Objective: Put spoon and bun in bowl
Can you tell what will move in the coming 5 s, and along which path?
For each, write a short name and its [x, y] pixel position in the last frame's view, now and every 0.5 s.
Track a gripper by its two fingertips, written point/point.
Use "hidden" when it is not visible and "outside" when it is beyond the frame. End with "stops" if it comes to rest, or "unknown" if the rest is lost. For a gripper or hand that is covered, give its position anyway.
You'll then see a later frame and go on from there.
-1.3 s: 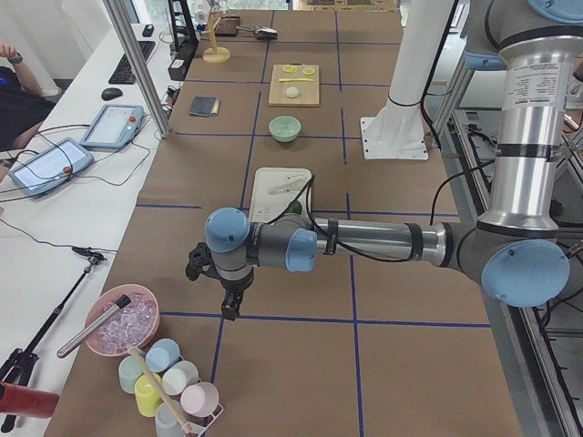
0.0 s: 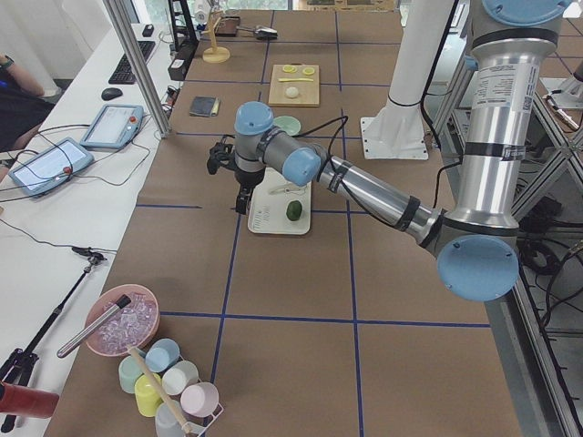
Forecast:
white spoon: [284, 189] [284, 189] [284, 189] [284, 189] [284, 189] [283, 185] [283, 180] [278, 163] [272, 145] [267, 128] [273, 128]
robot's left gripper: [243, 213]/[252, 189] [264, 182]/[265, 162] [277, 184]/[275, 167] [281, 192]/[279, 176] [284, 194]/[282, 180] [283, 190]/[283, 185] [282, 183]/[282, 180] [275, 162]/[274, 159] [268, 138]/[267, 135] [268, 130]/[267, 127] [273, 128]/[272, 125]
robot's right gripper: outside outside outside [272, 4]/outside [272, 7]/[274, 2] [272, 8]/[274, 4] [272, 12]/[274, 7] [272, 26]/[275, 20] [275, 49]/[278, 43] [281, 63]/[283, 55] [282, 69]/[284, 62]

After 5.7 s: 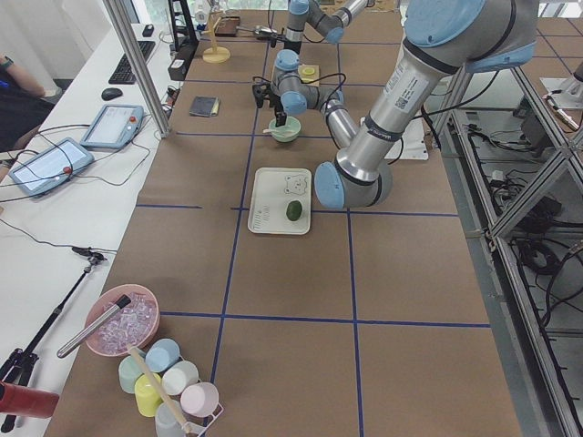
round white bun: hidden hidden hidden hidden [287, 86] [285, 96] [283, 108] [283, 119] [286, 125] stops
robot's left gripper: [277, 126]/[272, 110] [271, 128]/[267, 110] [265, 131]/[261, 113] [260, 133]/[256, 114] [243, 148]/[242, 128] [233, 185]/[240, 165] [224, 215]/[236, 196] [231, 238]/[243, 217] [234, 251]/[247, 229] [230, 272]/[245, 248] [234, 296]/[249, 269]
robot's right gripper: [286, 80]/[287, 72] [289, 90]/[289, 81] [291, 93]/[291, 86] [292, 90]/[292, 89] [288, 85]/[288, 84] [282, 98]/[282, 97] [281, 112]/[281, 111] [280, 116]/[281, 109] [280, 116]/[282, 105] [277, 102]/[279, 91] [273, 70]/[273, 58]

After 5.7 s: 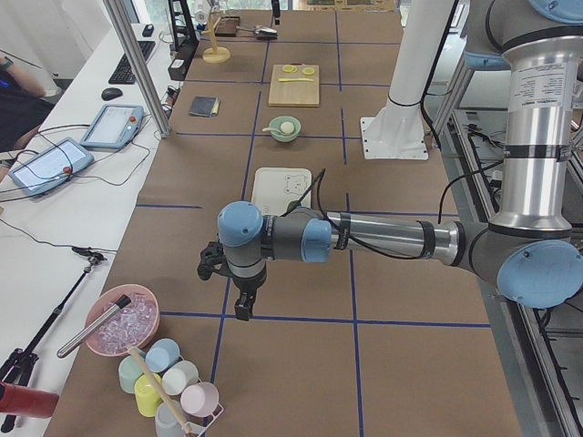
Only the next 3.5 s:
robot's right gripper: [278, 23]/[276, 15] [286, 7]/outside [289, 1]/outside stops

